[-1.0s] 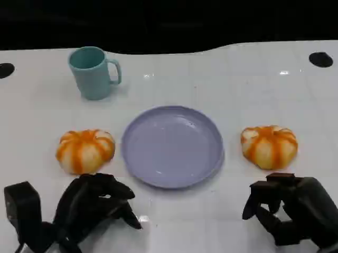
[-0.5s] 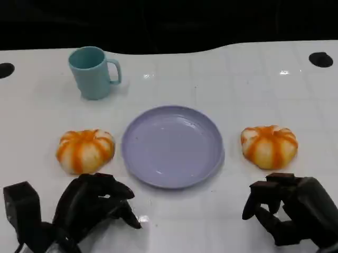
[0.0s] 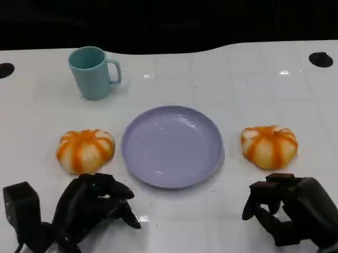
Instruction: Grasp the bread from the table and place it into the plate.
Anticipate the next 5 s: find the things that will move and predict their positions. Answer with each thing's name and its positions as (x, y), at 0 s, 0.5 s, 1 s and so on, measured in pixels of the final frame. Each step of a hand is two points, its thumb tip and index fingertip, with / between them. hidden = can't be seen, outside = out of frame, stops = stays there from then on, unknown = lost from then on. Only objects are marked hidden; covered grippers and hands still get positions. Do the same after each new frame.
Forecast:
round orange-striped bread: (269, 147) (269, 147) (269, 147) (269, 147) (269, 147) (269, 147) (268, 144) (269, 141) (268, 138) (241, 121) (213, 119)
right robot hand: (255, 209)/(244, 219) (248, 199)/(235, 196) (257, 189)/(243, 152) (266, 185)/(253, 130) (270, 175)/(255, 119) (270, 171)/(252, 119) (263, 170)/(247, 122) (261, 162)/(248, 129) (258, 161)/(249, 133) (233, 147)/(223, 119) (206, 144)/(195, 119)

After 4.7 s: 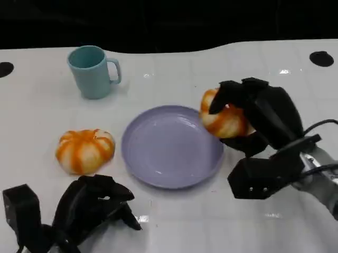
round orange-striped bread: (228, 113) (203, 122) (186, 131) (184, 141) (181, 150) stops
left robot hand: (140, 229)/(133, 198) (140, 231)/(134, 199) (140, 232)/(134, 200) (140, 233)/(134, 201) (140, 234)/(134, 202) (142, 234)/(135, 203) (144, 234)/(137, 203) (145, 233)/(138, 202) (145, 233)/(139, 202) (143, 231)/(137, 200) (142, 230)/(136, 198)
right robot hand: (220, 140)/(211, 112) (196, 148)/(185, 123) (181, 154)/(168, 126) (181, 157)/(164, 118) (180, 161)/(160, 110) (195, 161)/(174, 118) (222, 164)/(206, 153) (244, 180)/(235, 187) (261, 201)/(256, 214) (259, 202)/(254, 213) (258, 202)/(253, 212)

